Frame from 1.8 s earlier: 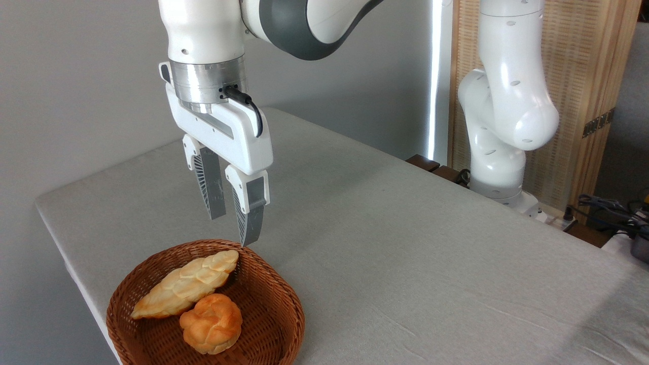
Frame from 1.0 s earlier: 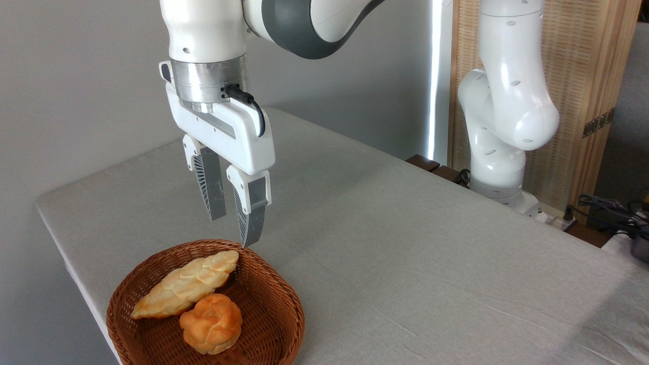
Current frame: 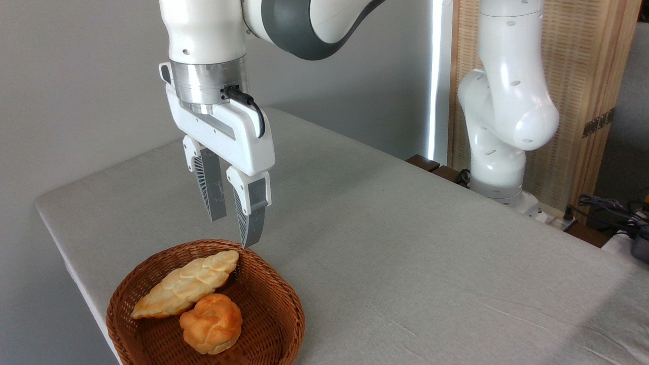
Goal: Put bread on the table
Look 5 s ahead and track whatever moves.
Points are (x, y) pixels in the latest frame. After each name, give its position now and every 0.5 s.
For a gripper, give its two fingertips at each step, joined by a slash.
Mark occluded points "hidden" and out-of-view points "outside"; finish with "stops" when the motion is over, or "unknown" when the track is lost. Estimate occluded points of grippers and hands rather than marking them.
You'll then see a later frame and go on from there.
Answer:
white robot gripper with grey fingers: (219, 218)/(251, 244) (219, 218)/(251, 244) (219, 218)/(251, 244) (204, 220)/(234, 247) (199, 228)/(227, 256) (199, 238)/(223, 266) (197, 247)/(218, 274) (193, 254)/(214, 282) (192, 258)/(212, 286) (194, 261)/(213, 287) (195, 263)/(213, 288)

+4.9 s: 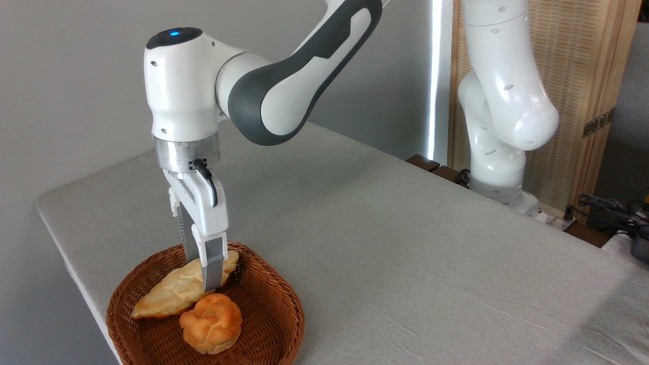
long pale braided bread: (186, 285) (186, 285) (186, 285) (186, 286) (186, 286) (186, 286) (184, 285) (182, 284) (176, 249) (238, 211) (273, 200)
white robot gripper with grey fingers: (195, 263)/(213, 288) (196, 264)/(214, 288) (198, 266)/(215, 288) (200, 269)/(214, 286) (201, 270)/(214, 285) (201, 270)/(214, 285) (199, 267)/(211, 281) (196, 263)/(207, 277) (192, 225)/(204, 241) (246, 187)/(261, 202) (279, 177)/(295, 191)

